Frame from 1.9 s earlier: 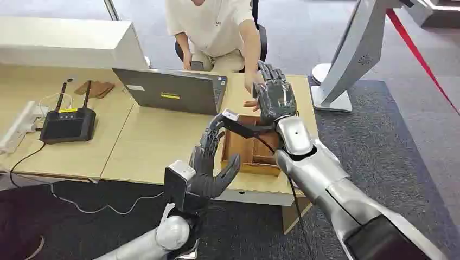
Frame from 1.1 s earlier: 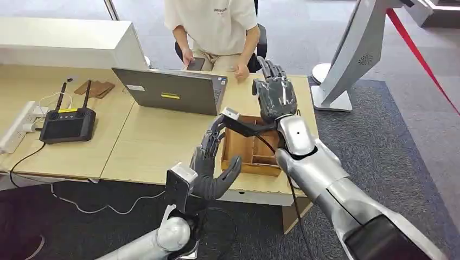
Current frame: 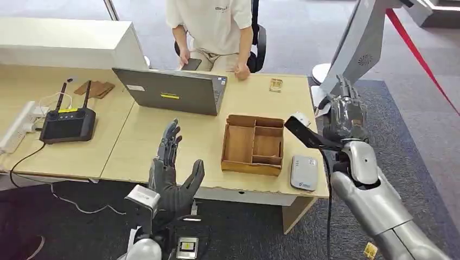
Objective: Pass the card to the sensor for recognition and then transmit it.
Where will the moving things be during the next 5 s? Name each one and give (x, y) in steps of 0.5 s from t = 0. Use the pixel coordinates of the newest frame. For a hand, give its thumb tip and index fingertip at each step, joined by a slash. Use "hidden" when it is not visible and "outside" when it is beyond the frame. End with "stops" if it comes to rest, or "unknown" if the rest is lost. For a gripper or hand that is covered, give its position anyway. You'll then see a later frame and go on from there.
white ID card: (322, 111) (326, 124) (323, 149) (318, 162) (310, 167) (305, 168) (300, 169) (298, 169) (309, 156) (320, 122) (304, 95)
left robot hand: (200, 160)/(176, 119) (185, 152)/(159, 113) (181, 150)/(155, 112) (181, 152)/(155, 115) (182, 151)/(155, 114) (185, 149)/(159, 112) (189, 147)/(164, 111) (192, 146)/(168, 110) (194, 150)/(170, 113) (196, 156)/(173, 121) (200, 156)/(178, 123)
right robot hand: (320, 108)/(327, 98) (324, 119)/(331, 109) (321, 146)/(326, 136) (316, 158)/(321, 149) (308, 163)/(312, 153) (303, 166)/(306, 157) (298, 169)/(302, 159) (296, 170)/(299, 161) (305, 155)/(312, 146) (315, 119)/(328, 111) (303, 94)/(316, 84)
human hand on the right: (234, 71)/(238, 78) (234, 72)/(238, 78) (234, 71)/(238, 78) (234, 71)/(238, 78) (234, 71)/(238, 78) (234, 71)/(238, 78) (234, 71)/(238, 78) (234, 71)/(238, 78) (234, 71)/(238, 78) (248, 69)/(249, 77) (259, 68)/(259, 79)

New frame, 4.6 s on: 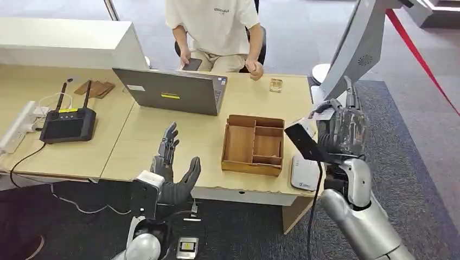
white ID card: (322, 114) (299, 90) (277, 66) (265, 70) hidden hidden (247, 82) stops
left robot hand: (196, 157)/(174, 123) (201, 155)/(179, 123) (206, 153)/(185, 124) (222, 153)/(203, 124) (226, 156)/(209, 127) (225, 159)/(207, 128) (210, 163)/(189, 133) (189, 161)/(166, 131) (182, 157)/(157, 127) (184, 153)/(161, 122) (191, 151)/(168, 121)
right robot hand: (316, 111)/(331, 103) (300, 89)/(313, 80) (283, 67)/(295, 56) (266, 75)/(273, 64) (272, 85)/(278, 73) (272, 92)/(283, 69) (261, 114)/(289, 79) (269, 150)/(293, 112) (272, 177)/(285, 126) (267, 175)/(269, 132) (257, 179)/(257, 138)
human hand on the right: (252, 69)/(252, 77) (261, 68)/(261, 79) (270, 68)/(270, 82) (259, 67)/(266, 71) (265, 76)/(273, 76) (253, 73)/(261, 80) (240, 70)/(246, 77) stops

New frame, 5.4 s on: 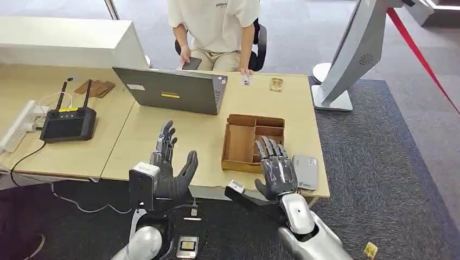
beige card: hidden hidden hidden hidden hidden hidden hidden hidden (264, 162) (266, 159) (274, 136)
left robot hand: (193, 151)/(171, 121) (200, 154)/(179, 122) (204, 156)/(183, 124) (204, 158)/(184, 125) stops
right robot hand: (257, 180)/(257, 141) (262, 180)/(262, 142) (266, 179)/(268, 142) (269, 177)/(273, 141) (273, 175)/(279, 140) (272, 175)/(279, 139) (269, 175)/(275, 138) (267, 173)/(272, 141) (267, 166)/(270, 149) (268, 161)/(270, 150) (277, 131)/(282, 121)
human hand on the right: (242, 72)/(248, 75) (242, 72)/(248, 75) (242, 72)/(248, 75) (242, 72)/(248, 75) (242, 72)/(248, 75) (242, 72)/(248, 75) (242, 72)/(248, 75) (242, 72)/(248, 75) (242, 72)/(248, 75) (241, 70)/(248, 73) (251, 71)/(251, 76)

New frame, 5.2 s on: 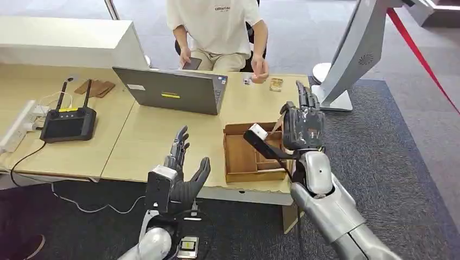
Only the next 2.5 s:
beige card: (279, 121) (285, 101) hidden hidden hidden hidden
left robot hand: (207, 158)/(186, 126) (209, 155)/(189, 124) (220, 156)/(202, 124) (231, 156)/(214, 124) (235, 160)/(219, 126) (234, 165)/(218, 130)
right robot hand: (283, 113)/(289, 103) (290, 92)/(297, 82) (279, 93)/(285, 74) (269, 94)/(273, 66) (270, 86)/(275, 51) (277, 75)/(285, 36)
human hand on the right: (257, 73)/(253, 80) (272, 80)/(283, 102) (270, 72)/(279, 88) (269, 64)/(275, 74) (270, 66)/(275, 73) (272, 72)/(278, 78)

